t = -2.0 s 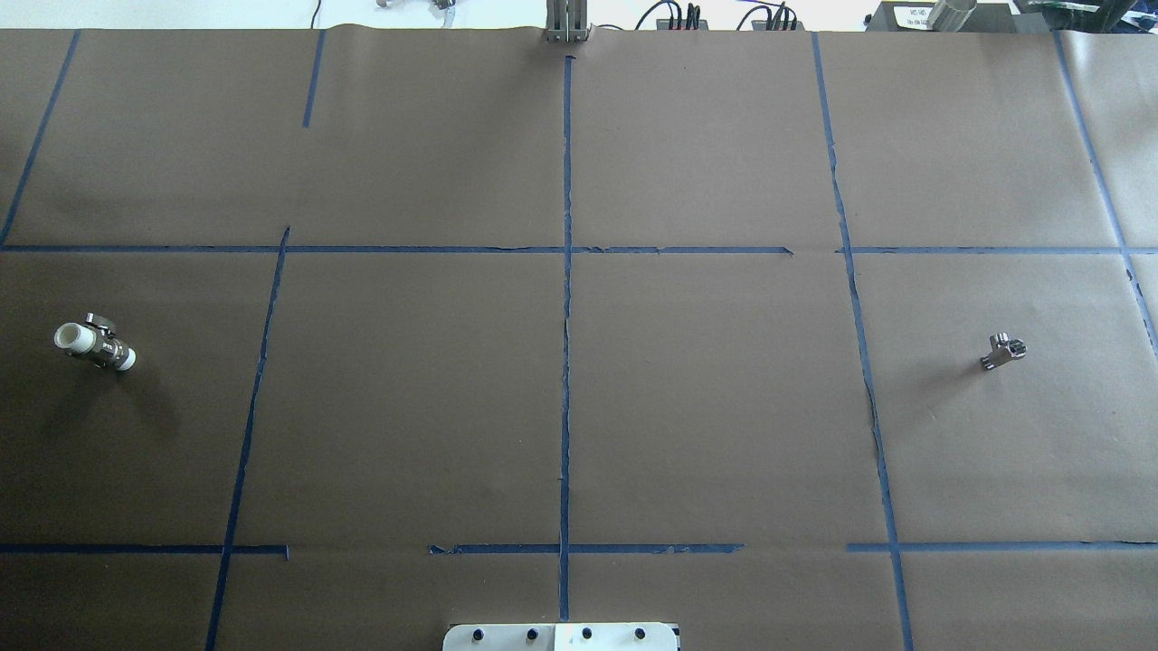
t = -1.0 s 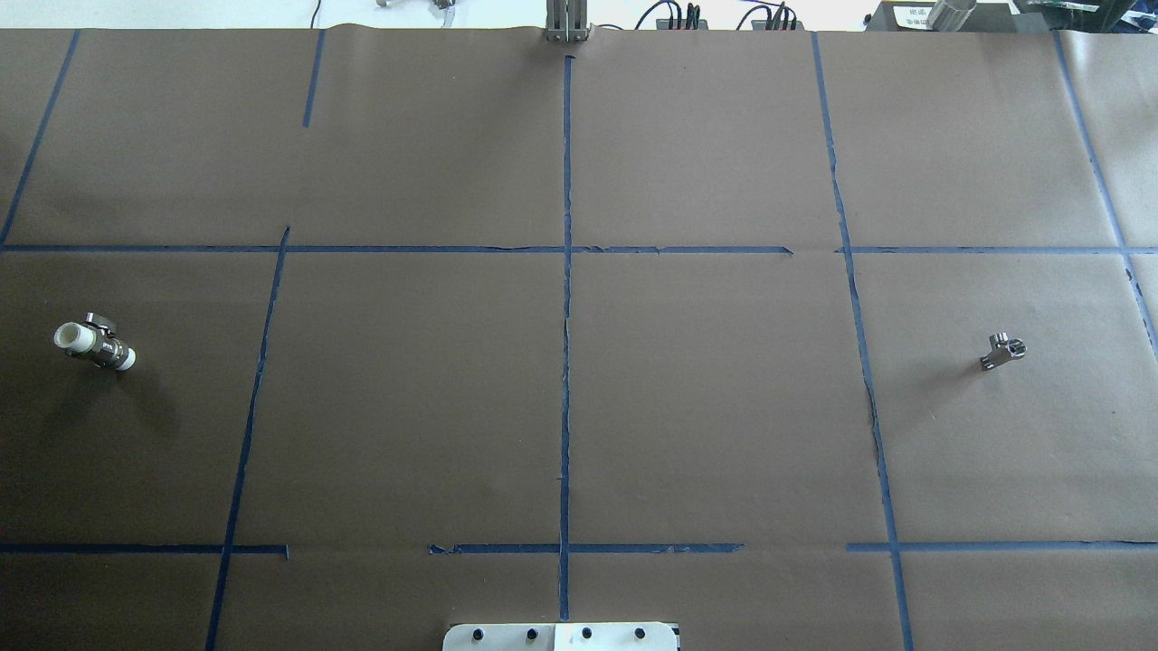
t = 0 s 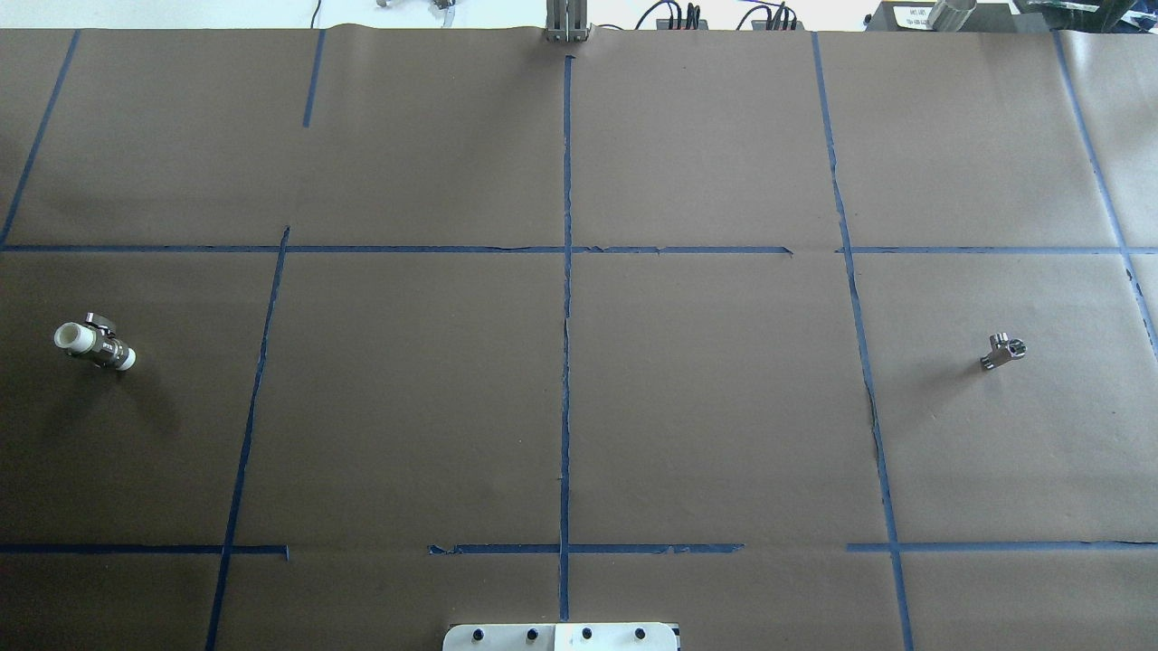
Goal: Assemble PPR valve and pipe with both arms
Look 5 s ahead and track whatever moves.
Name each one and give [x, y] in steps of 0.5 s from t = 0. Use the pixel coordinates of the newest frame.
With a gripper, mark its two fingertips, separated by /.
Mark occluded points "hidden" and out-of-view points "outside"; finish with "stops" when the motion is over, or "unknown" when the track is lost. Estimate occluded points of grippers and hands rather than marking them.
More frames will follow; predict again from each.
white PPR valve with metal body: [96, 345] [96, 345] [96, 345] [96, 345] [96, 345] [110, 337] [245, 332] [385, 328] [513, 366] [558, 377] [560, 386]
robot's left gripper: outside outside/[66, 319] [43, 331]/[112, 326] [54, 347]/[122, 343] [65, 352]/[123, 350] [93, 343]/[126, 342] [191, 299]/[223, 299] [367, 327]/[401, 325] [496, 366]/[532, 366] [546, 379]/[582, 379] [548, 390]/[583, 391]

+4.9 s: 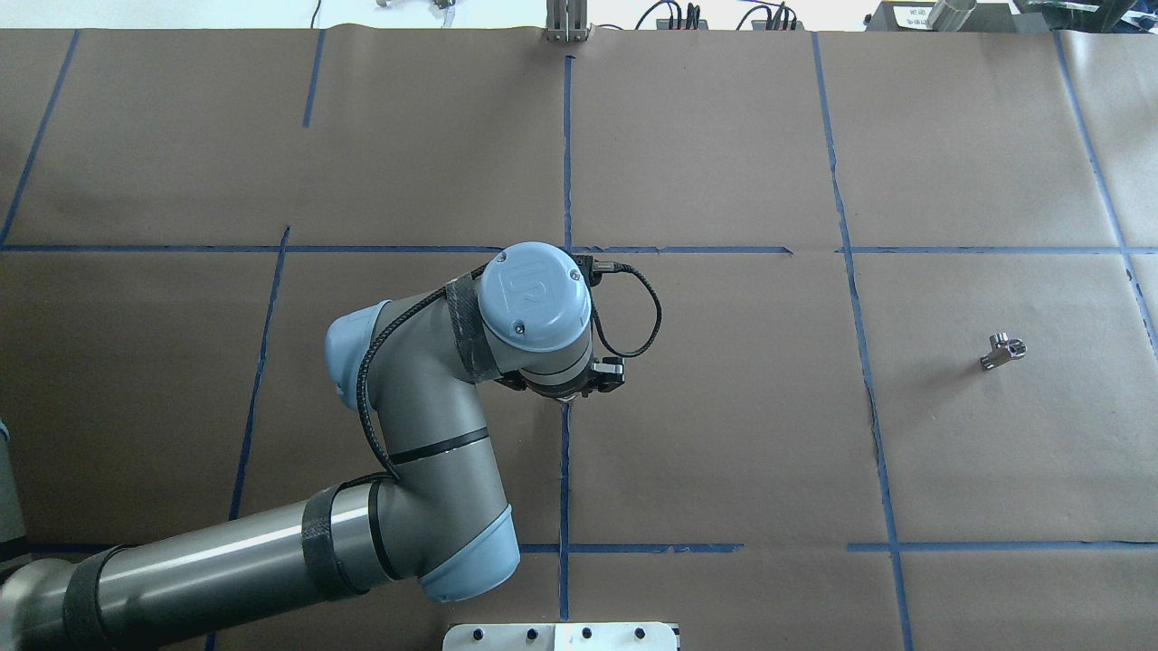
small chrome pipe fitting: [1002, 351] [1002, 351] [1002, 351] [1002, 351] [1002, 351] [1002, 351] [1002, 351] [1002, 351] [1002, 351] [1002, 351] [982, 337]
robot's left gripper: [548, 388]/[583, 389] [549, 392]/[584, 393] [548, 394]/[583, 395] [545, 394]/[588, 395] [539, 392]/[599, 394] [532, 377]/[598, 378] [485, 348]/[554, 347] [461, 334]/[532, 332] stops
robot's right gripper: outside outside outside outside outside outside [1064, 311]/[1130, 309] [999, 340]/[1064, 331] [970, 349]/[1033, 340] [973, 357]/[1022, 350] [976, 351]/[996, 348]

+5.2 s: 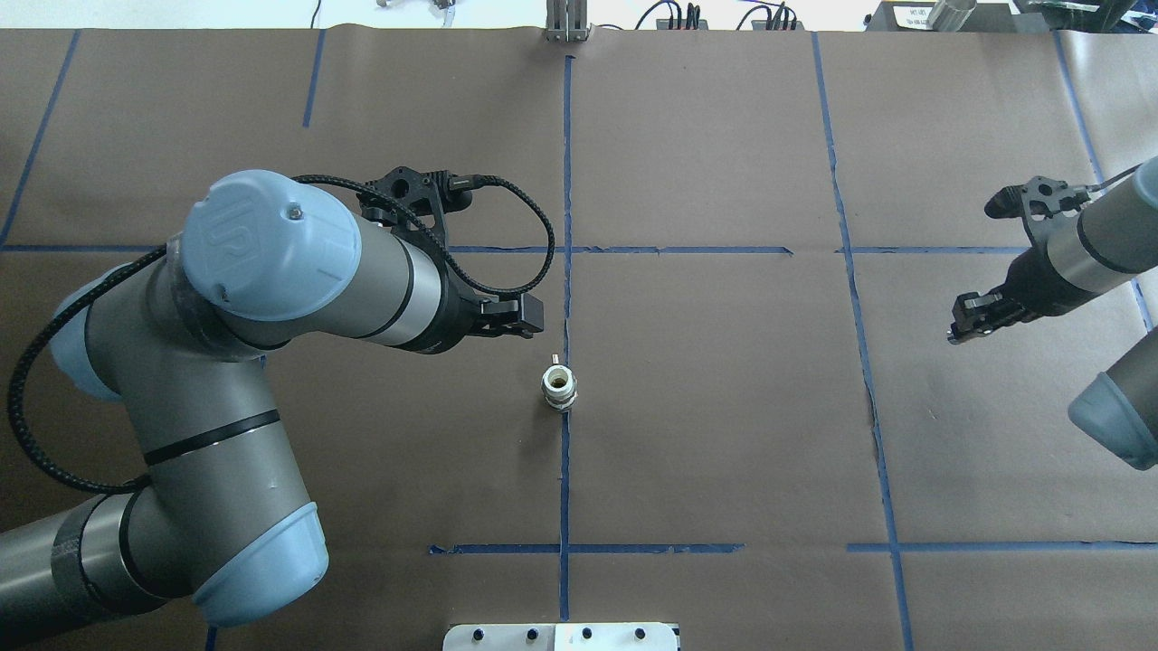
small chrome pipe fitting: [968, 327] [802, 322] [637, 317] [566, 338] [558, 362] stops
robot's left gripper: [454, 334]/[526, 328] [416, 338]/[487, 333] [347, 350]/[418, 347] [320, 356]/[393, 355] [319, 356]/[393, 356] [319, 355]/[393, 355] [320, 355]/[394, 354] [320, 354]/[394, 353] [314, 350]/[388, 349] [239, 342]/[315, 345] [93, 308]/[167, 325]
robot's right gripper: [946, 331]/[967, 329] [766, 279]/[788, 283] [595, 296]/[617, 305] [547, 335]/[569, 345] [543, 359]/[565, 369] [545, 366]/[567, 376] [548, 367]/[571, 377] [545, 367]/[578, 382] [530, 355]/[597, 384] [653, 331]/[724, 364] [899, 306]/[973, 321]

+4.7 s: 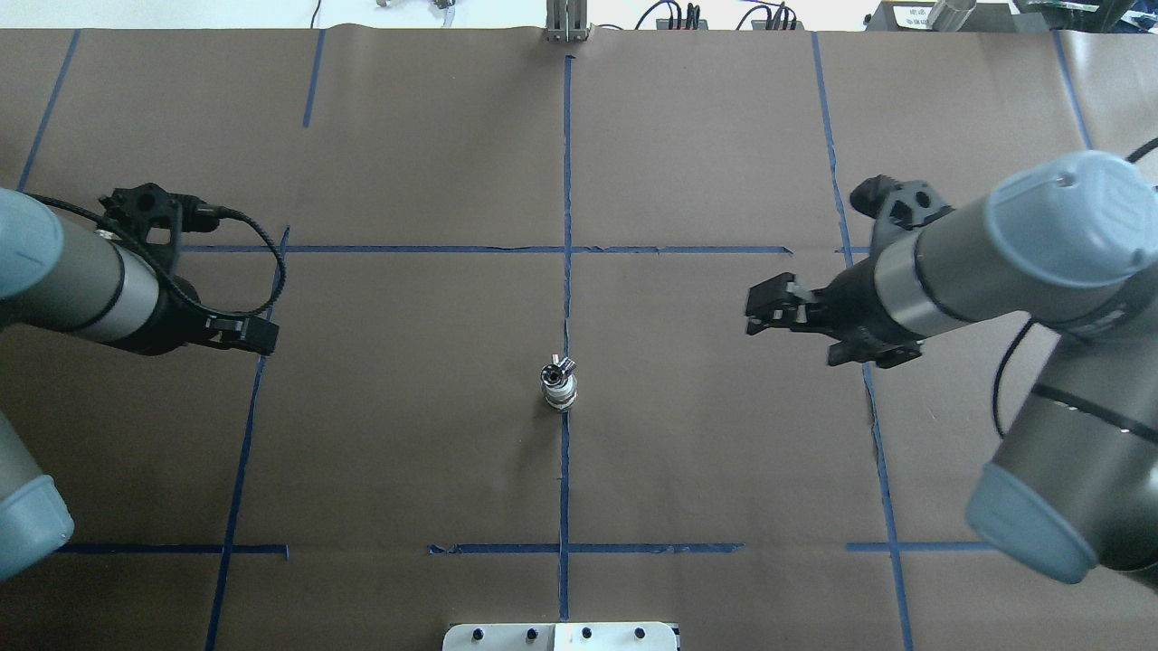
robot's left gripper: [187, 335]/[264, 344] [19, 272]/[90, 291] outside outside outside outside outside outside outside outside outside
robot's right gripper: [751, 326]/[824, 354] [997, 291]/[1072, 299] outside outside outside outside outside outside outside outside outside

